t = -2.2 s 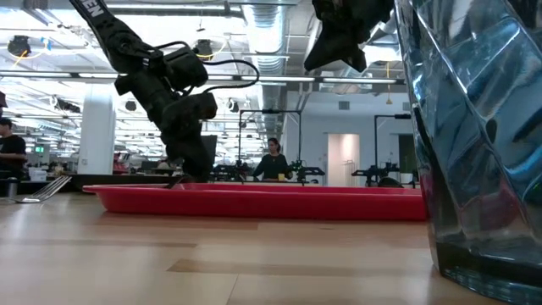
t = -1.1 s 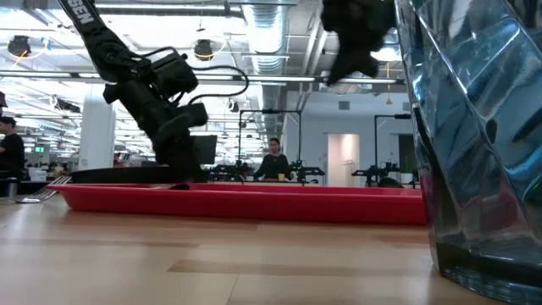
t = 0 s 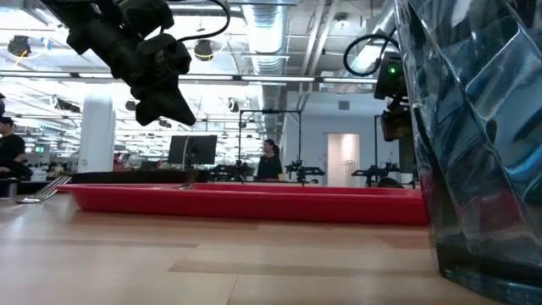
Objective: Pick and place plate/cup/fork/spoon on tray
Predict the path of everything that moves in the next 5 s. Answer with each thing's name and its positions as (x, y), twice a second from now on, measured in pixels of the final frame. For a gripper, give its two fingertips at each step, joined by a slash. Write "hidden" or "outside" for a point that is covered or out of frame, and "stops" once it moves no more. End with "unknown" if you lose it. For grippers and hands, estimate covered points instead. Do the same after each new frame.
red tray: (302, 204) (311, 203) stops
metal spoon: (180, 187) (191, 187) stops
robot's left gripper: (193, 123)/(193, 123) (193, 122)/(193, 122) (133, 155)/(133, 155) (112, 175)/(112, 175) (109, 187)/(109, 187) (111, 186)/(111, 186) (112, 186)/(112, 186) (116, 183)/(116, 183) (119, 181)/(119, 181) (93, 194)/(93, 194) (112, 185)/(112, 185)
robot's right gripper: (432, 209)/(432, 209) (427, 208)/(427, 208) (430, 180)/(430, 180) (441, 196)/(441, 196) (438, 206)/(438, 206) (434, 205)/(434, 205) (432, 205)/(432, 205) (430, 204)/(430, 204) (437, 198)/(437, 198) (431, 202)/(432, 202) (423, 200)/(424, 200)

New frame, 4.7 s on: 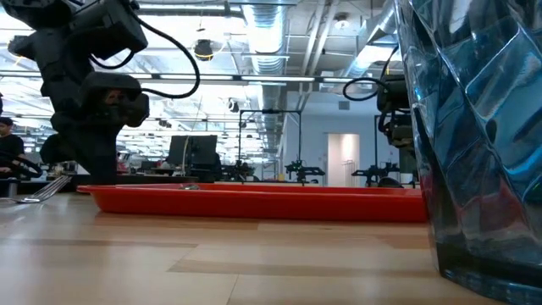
black plate: (129, 183) (129, 183) (129, 183) (129, 183) (129, 183) (129, 182) (139, 171) (171, 131) (225, 116) (267, 135) (284, 152)
robot's left gripper: (112, 186)/(112, 186) (111, 184)/(111, 184) (116, 160)/(116, 160) (133, 143)/(133, 143) (139, 159)/(142, 158) (140, 181)/(141, 184) (139, 182)/(139, 182) (182, 114)/(182, 114) (248, 83)/(248, 83) (313, 94)/(313, 94) (340, 136)/(340, 135)
robot's right gripper: (425, 201)/(425, 201) (423, 200)/(424, 200) (416, 178)/(417, 178) (379, 137)/(380, 137) (366, 124)/(366, 124) (366, 124)/(366, 125) (366, 124)/(367, 125) (366, 115)/(366, 115) (377, 116)/(377, 116) (385, 120)/(385, 120) (389, 122)/(389, 122)

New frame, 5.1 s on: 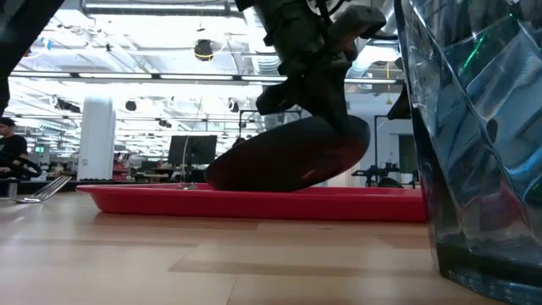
black plate: (288, 155) (299, 164) (300, 167) (297, 177) (296, 182) stops
robot's left gripper: (342, 134)/(342, 134) (362, 153)/(362, 153) (366, 154)/(366, 154) (365, 186)/(365, 186) (364, 192)/(373, 188) (376, 177)/(387, 171) (381, 116)/(382, 115) (405, 88)/(405, 88) (419, 85)/(419, 85) (377, 79)/(377, 79) (298, 76)/(298, 76)
robot's right gripper: (389, 122)/(389, 122) (390, 122)/(390, 123) (389, 122)/(390, 123) (389, 122)/(390, 123) (389, 122)/(389, 122) (389, 122)/(389, 123) (391, 122)/(391, 122) (397, 108)/(397, 109) (394, 97)/(394, 97) (393, 96)/(393, 96) (396, 91)/(396, 91)

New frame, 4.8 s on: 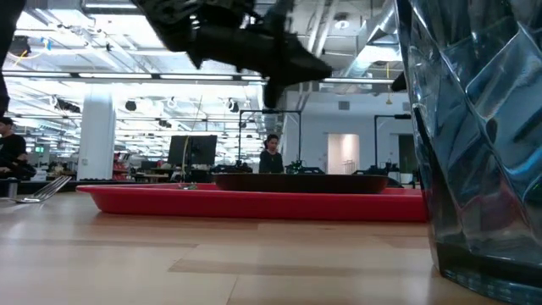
blue glass cup: (486, 140) (486, 140) (486, 140) (486, 140) (486, 140) (486, 140) (486, 140) (483, 142) (438, 106) (382, 62) (374, 119)
robot's left gripper: (333, 73)/(333, 73) (245, 69)/(245, 69) (192, 68)/(192, 68) (183, 60)/(183, 60) (182, 61)/(182, 61) (181, 64)/(181, 64) (179, 66)/(179, 66) (176, 69)/(176, 69) (176, 69)/(176, 69) (177, 69)/(177, 69) (180, 74)/(180, 74)
robot's right gripper: (395, 93)/(395, 93) (393, 95)/(393, 95) (385, 78)/(385, 79) (361, 67)/(362, 68) (356, 51)/(359, 56) (385, 21)/(395, 53) outside/(461, 54) (519, 57)/(500, 125) (511, 78)/(510, 83) (396, 53)/(397, 55) (381, 125)/(382, 125)

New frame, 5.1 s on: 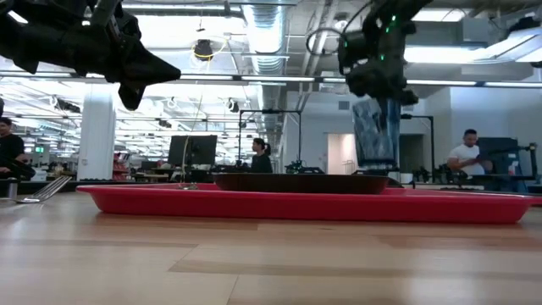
black plate: (300, 183) (300, 183) (300, 183) (300, 183) (300, 183) (300, 183) (300, 183) (300, 183) (304, 183) (311, 183) (317, 184)
blue glass cup: (377, 134) (382, 160) (383, 162) (386, 166) stops
robot's left gripper: (180, 75)/(180, 75) (181, 79)/(181, 79) (181, 80)/(181, 80) (181, 81)/(181, 81) (181, 81)/(181, 81) (181, 81)/(181, 81) (180, 87)/(180, 87) stops
robot's right gripper: (386, 133)/(387, 134) (391, 159)/(392, 160) (390, 160)/(392, 160) (394, 166)/(396, 166) (390, 165)/(397, 167) (377, 126)/(384, 130) (351, 99)/(351, 100) (348, 156)/(348, 156) (351, 199)/(351, 200) (362, 193)/(362, 193) (371, 193)/(371, 193)

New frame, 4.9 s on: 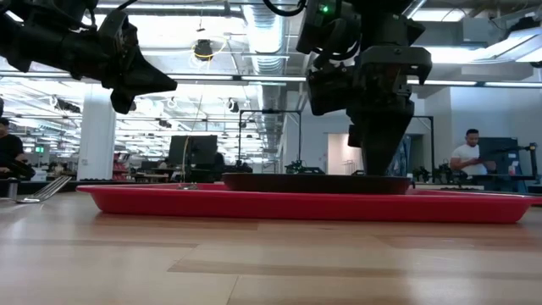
robot's left gripper: (177, 87)/(177, 87) (176, 90)/(176, 90) (176, 90)/(176, 90) (174, 90)/(174, 90) (144, 106)/(144, 106) (160, 99)/(160, 99) (69, 94)/(69, 94) (9, 172)/(10, 172) outside/(19, 186) outside/(3, 205) outside
robot's right gripper: (371, 193)/(371, 193) (368, 191)/(368, 192) (382, 193)/(382, 193) (361, 120)/(361, 121) (359, 89)/(359, 90) (379, 54)/(379, 54) (389, 68)/(389, 69) (382, 70)/(382, 71) (370, 68)/(370, 68) (368, 70)/(367, 70) (370, 72)/(370, 73)

